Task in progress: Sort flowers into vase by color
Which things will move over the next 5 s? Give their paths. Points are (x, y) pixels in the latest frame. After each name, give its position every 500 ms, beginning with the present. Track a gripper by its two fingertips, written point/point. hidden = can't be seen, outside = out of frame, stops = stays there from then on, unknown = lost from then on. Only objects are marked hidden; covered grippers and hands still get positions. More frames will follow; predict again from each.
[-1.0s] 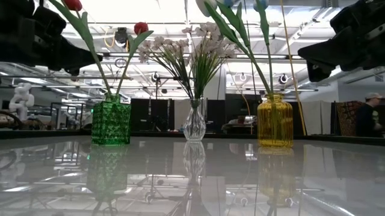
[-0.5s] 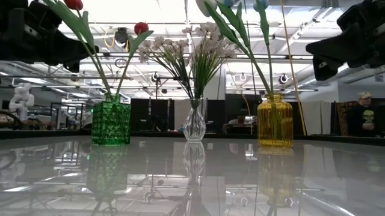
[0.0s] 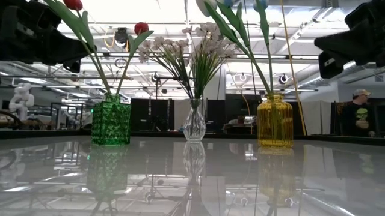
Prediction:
robot's left gripper: (95, 52)/(95, 52) (93, 51)/(93, 51) (92, 52)/(92, 52) (98, 60)/(98, 60) (96, 56)/(96, 55) stops
robot's right gripper: (314, 44)/(314, 44) (313, 47)/(313, 47) (309, 51)/(309, 51) stops

